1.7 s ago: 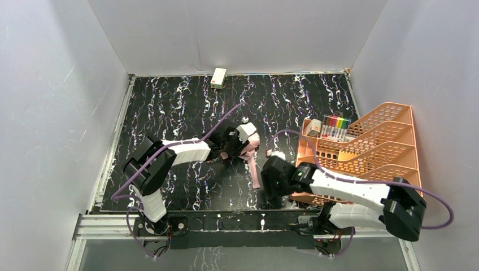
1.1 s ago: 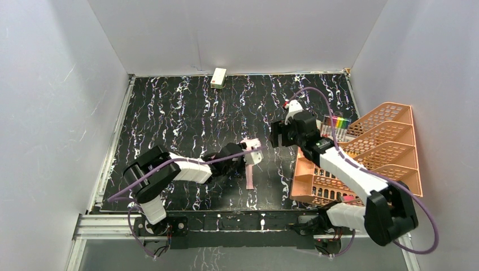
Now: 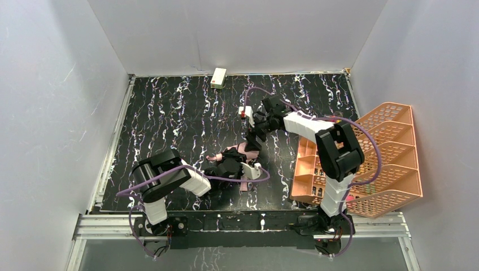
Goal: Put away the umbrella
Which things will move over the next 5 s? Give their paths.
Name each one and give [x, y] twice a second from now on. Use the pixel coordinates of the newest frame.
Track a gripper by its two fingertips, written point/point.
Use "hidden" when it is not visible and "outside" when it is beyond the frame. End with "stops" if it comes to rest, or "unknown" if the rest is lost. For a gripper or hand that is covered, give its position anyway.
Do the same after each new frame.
robot's left gripper: [235, 150]/[236, 156] [234, 151]/[235, 156] [232, 148]/[235, 158] [228, 146]/[236, 160] [198, 135]/[215, 142] [211, 132]/[227, 143] [228, 136]/[236, 148] [231, 148]/[237, 157] [233, 155]/[235, 160] [231, 157]/[234, 163] [225, 153]/[229, 160]
robot's right gripper: [245, 150]/[246, 135] [243, 154]/[245, 145] [242, 155]/[243, 147] [243, 155]/[244, 147] [242, 158]/[244, 148] [241, 158]/[243, 148] [243, 160]/[245, 152] [244, 161]/[246, 152] [245, 160]/[246, 152] [248, 164]/[251, 153] [254, 170]/[264, 160]

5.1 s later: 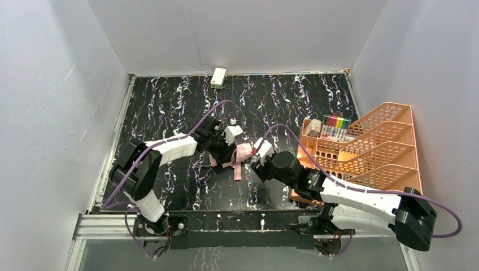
pink folded umbrella: [232, 155] [231, 155] [231, 155] [231, 156] [231, 157] [231, 159] [235, 159] [238, 159] [242, 159] [248, 163] [250, 168]
robot's left gripper: [225, 153]/[229, 160] [225, 152]/[229, 159] [220, 155]/[227, 160] [223, 161]/[230, 164] [223, 162]/[231, 165] [223, 162]/[231, 165] [223, 162]/[231, 165] [224, 162]/[232, 165] [231, 164]/[239, 167] [237, 166]/[244, 170] [241, 169]/[248, 174]
robot's right gripper: [253, 167]/[262, 156] [258, 172]/[269, 174] [255, 168]/[263, 174] [252, 169]/[258, 177] [249, 165]/[253, 171] [248, 164]/[250, 168] [248, 165]/[248, 165] [249, 161]/[249, 161] [255, 152]/[255, 152] [257, 150]/[257, 150] [253, 148]/[253, 148]

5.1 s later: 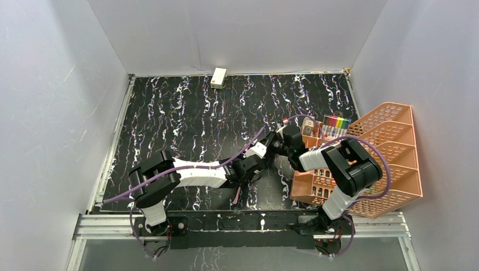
pink folded umbrella: [251, 169] [251, 176] [251, 182] [243, 173] [239, 168] [239, 167] [240, 165] [242, 162] [242, 162] [242, 160] [234, 156]
robot's left gripper: [241, 169]/[248, 174] [248, 175]/[254, 180] [248, 180]/[252, 187] [230, 159]/[237, 177] [222, 151]/[236, 165] [205, 176]/[215, 175] [204, 185]/[214, 185] [206, 167]/[217, 167] [207, 169]/[218, 170] [210, 157]/[221, 159] [186, 134]/[204, 132]
robot's right gripper: [249, 147]/[249, 147] [249, 143]/[252, 146] [267, 138]/[273, 142] [273, 140]/[280, 141] [272, 142]/[280, 142] [263, 142]/[271, 140] [257, 154]/[265, 151] [262, 156]/[272, 153] [261, 157]/[270, 155] [262, 154]/[272, 152] [260, 132]/[273, 130]

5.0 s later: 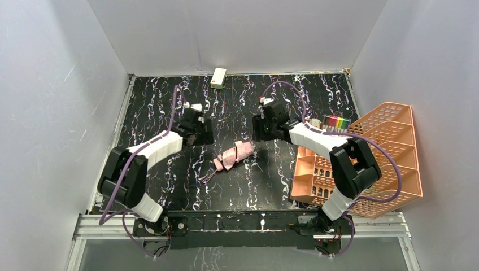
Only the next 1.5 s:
robot's left gripper: [196, 141]/[211, 140] [172, 134]/[193, 130] [162, 146]/[184, 141] [160, 148]/[181, 142]
robot's right gripper: [253, 138]/[265, 136] [271, 123]/[287, 117] [285, 137]/[308, 130] [296, 138]/[319, 137]

